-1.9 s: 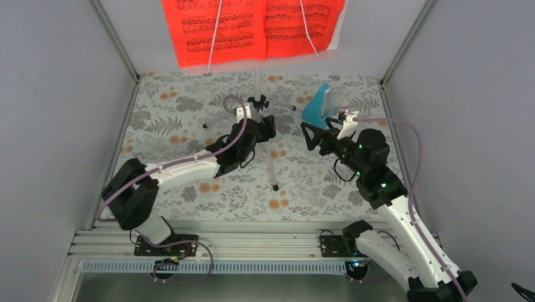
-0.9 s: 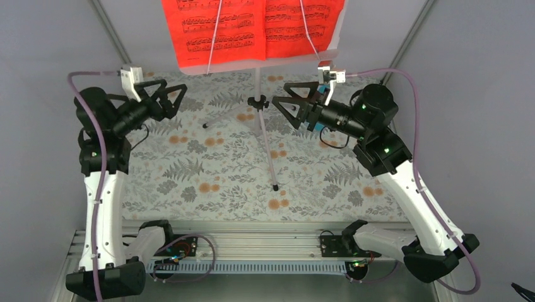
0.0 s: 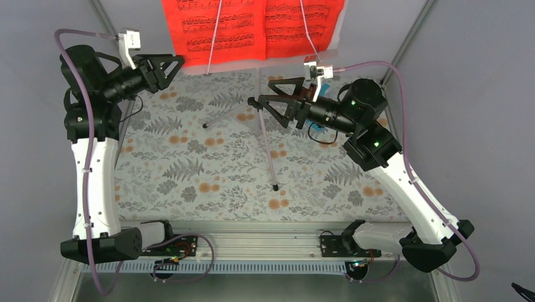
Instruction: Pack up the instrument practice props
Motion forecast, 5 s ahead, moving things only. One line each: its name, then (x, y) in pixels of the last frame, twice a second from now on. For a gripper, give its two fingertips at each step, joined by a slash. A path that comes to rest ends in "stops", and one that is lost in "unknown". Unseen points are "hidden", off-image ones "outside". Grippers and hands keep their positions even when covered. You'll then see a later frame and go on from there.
robot's left gripper: (173, 57)/(183, 60) (181, 55)/(188, 58) (182, 57)/(190, 60) (180, 56)/(189, 61) (179, 56)/(190, 62) (179, 57)/(190, 64) (182, 57)/(191, 63) (188, 56)/(194, 61) (198, 54)/(202, 57) stops
robot's right gripper: (260, 99)/(269, 84) (258, 101)/(267, 87) (256, 104)/(265, 91) (255, 106)/(264, 93) (254, 107)/(263, 94) (254, 108)/(263, 95) (249, 109)/(259, 96) (244, 96)/(253, 82) (228, 63)/(237, 54) (214, 42)/(221, 38) (211, 24)/(214, 23)

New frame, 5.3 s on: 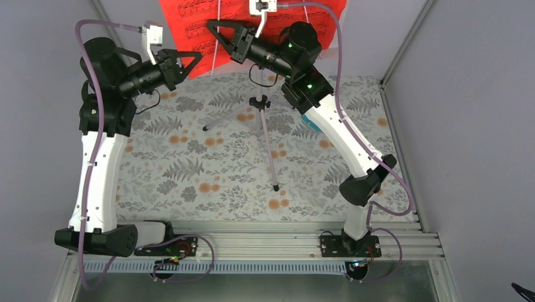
red sheet music page: (217, 33) (208, 32) (155, 36) (161, 80) (175, 126) (203, 160) (205, 165) (206, 165) stops
robot's left gripper: (200, 55)/(200, 55) (184, 47)/(185, 48) (134, 59)/(134, 59) (137, 119)/(137, 119) (161, 150)/(161, 150) (178, 167)/(178, 167) (169, 178)/(186, 162) (136, 158)/(156, 140) (125, 121)/(151, 112) (153, 102)/(175, 108) (161, 113)/(181, 117)
robot's right gripper: (210, 23)/(210, 23) (209, 24)/(209, 23) (213, 23)/(213, 23) (217, 24)/(219, 23) (223, 36)/(232, 30) (250, 68)/(255, 52) (282, 84)/(292, 62) (284, 103)/(307, 88) (312, 92)/(340, 89) (308, 102)/(326, 96) (266, 151)/(278, 143)

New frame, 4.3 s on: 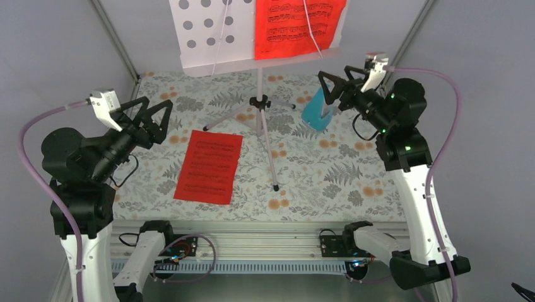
pink tripod music stand: (259, 54) (259, 54) (259, 54) (256, 55) (268, 54) stops
blue metronome: (318, 109) (318, 109) (318, 109) (318, 109) (323, 111) (333, 115) stops
robot's left gripper: (147, 98)/(170, 101) (162, 112)/(181, 116) (160, 114)/(180, 118) (160, 117)/(180, 119) (159, 120)/(180, 122) (159, 121)/(180, 123) (152, 119)/(177, 122) (167, 85)/(185, 91) (200, 67)/(214, 76) (236, 52)/(251, 58) (243, 49)/(258, 52)
robot's right gripper: (320, 74)/(345, 68) (275, 149)/(288, 143) (259, 134)/(269, 127) (255, 127)/(257, 126) (263, 127)/(265, 127) (255, 125)/(258, 125) (258, 140)/(278, 142) (268, 121)/(288, 113) (272, 85)/(290, 74) (293, 58)/(313, 53) (294, 54)/(309, 51)

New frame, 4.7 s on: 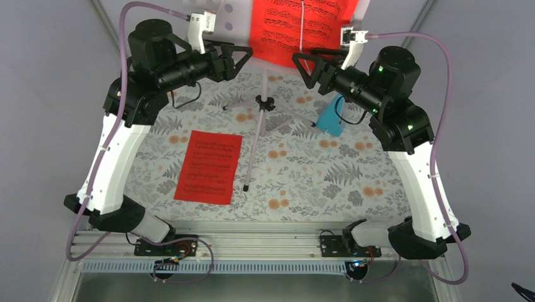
red sheet music page: (302, 33) (302, 34) (303, 34) (303, 34) (303, 34) (303, 34) (303, 34) (303, 34) (301, 34) (299, 33) (255, 43)
robot's left gripper: (235, 47)/(252, 51) (244, 49)/(260, 51) (253, 51)/(267, 54) (262, 50)/(274, 55) (256, 49)/(268, 54) (256, 48)/(270, 53) (268, 51)/(277, 56) (273, 49)/(273, 49) (272, 49)/(272, 49) (266, 45)/(267, 45) (237, 50)/(238, 50)
robot's right gripper: (295, 56)/(312, 52) (291, 56)/(305, 53) (289, 59)/(302, 56) (289, 59)/(302, 56) (290, 57)/(301, 55) (291, 58)/(302, 55) (291, 57)/(302, 54) (290, 46)/(299, 44) (290, 31)/(290, 31) (288, 37)/(289, 37) (291, 38)/(291, 38)

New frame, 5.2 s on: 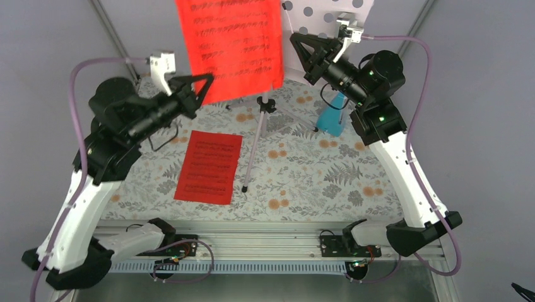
red sheet music page: (233, 48) (205, 110) (220, 143) (202, 155) (193, 157) (192, 162) stops
robot's left gripper: (211, 76)/(212, 76) (188, 148)/(188, 148) (204, 169)/(205, 169) (194, 165)/(194, 165) (185, 165)/(185, 165) (155, 161)/(178, 146) (174, 137)/(197, 132) (240, 127)/(257, 137) (256, 127)/(266, 134) (261, 130)/(263, 131) (261, 129)/(263, 131)
robot's right gripper: (292, 37)/(293, 37) (296, 38)/(299, 36) (295, 48)/(313, 37) (307, 64)/(330, 48) (314, 82)/(340, 70) (329, 91)/(357, 80) (330, 116)/(357, 107) (290, 144)/(304, 150) (272, 115)/(279, 122) (271, 111)/(274, 115) (272, 111)/(273, 111)

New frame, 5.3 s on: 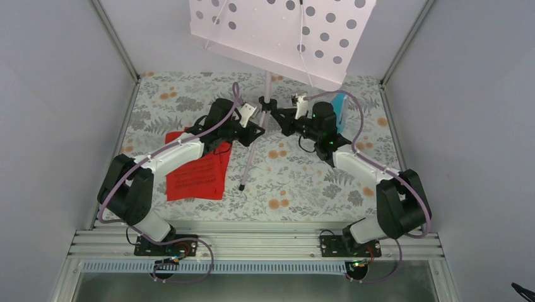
robot's right gripper: (272, 112)/(274, 111) (273, 113)/(277, 109) (287, 127)/(310, 117) (283, 105)/(287, 116) (272, 108)/(271, 117) (271, 112)/(271, 114) (274, 110)/(274, 114) (274, 112)/(276, 112) (273, 114)/(275, 112) (278, 119)/(294, 107) (289, 121)/(298, 128)

